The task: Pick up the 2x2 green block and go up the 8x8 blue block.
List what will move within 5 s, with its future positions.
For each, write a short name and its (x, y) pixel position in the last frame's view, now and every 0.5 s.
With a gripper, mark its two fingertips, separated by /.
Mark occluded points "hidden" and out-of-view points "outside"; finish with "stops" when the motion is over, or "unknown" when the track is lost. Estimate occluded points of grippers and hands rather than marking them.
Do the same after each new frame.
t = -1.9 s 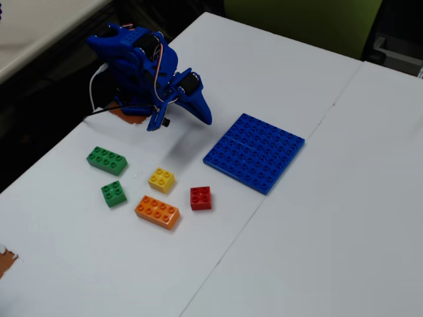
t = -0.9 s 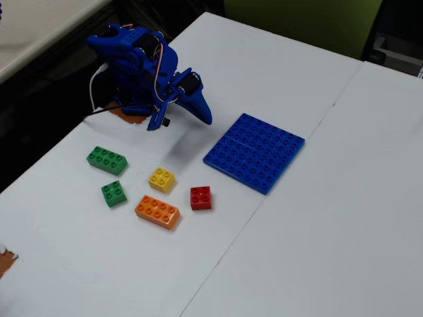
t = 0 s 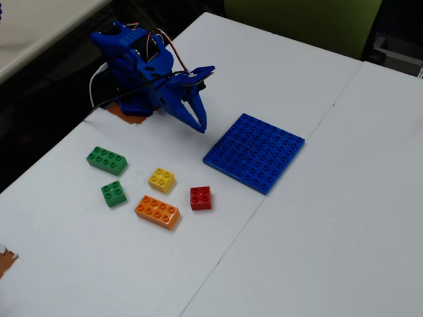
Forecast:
green 2x2 block: (114, 193) (114, 193) (114, 193) (114, 193) (114, 193) (114, 193) (114, 191) (116, 181) (119, 171) (141, 126) (176, 57)
blue robot gripper: (203, 133)/(206, 129) (185, 133)/(188, 130) (156, 118)/(178, 102) (110, 153)/(159, 134) (103, 169)/(149, 152) (96, 185)/(140, 170) (92, 196)/(133, 183) (99, 186)/(131, 175) (106, 177)/(130, 167) (132, 133)/(149, 123) (169, 66)/(183, 55)

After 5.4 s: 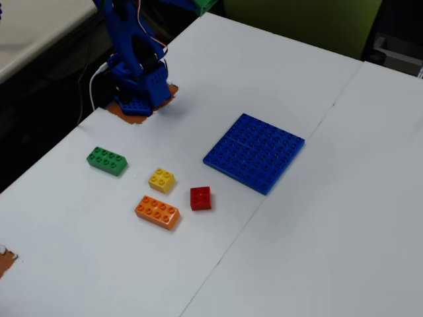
green 2x2 block: (205, 1) (267, 40) (260, 89) (258, 98) (256, 107) (254, 110) (251, 113) (248, 116) stops
blue robot gripper: (199, 13)/(210, 0) (258, 52)/(275, 27) (255, 97)/(269, 79) (253, 107)/(266, 89) (251, 116)/(263, 97) (249, 119)/(262, 100) (246, 122)/(259, 104) (244, 125)/(256, 107) stops

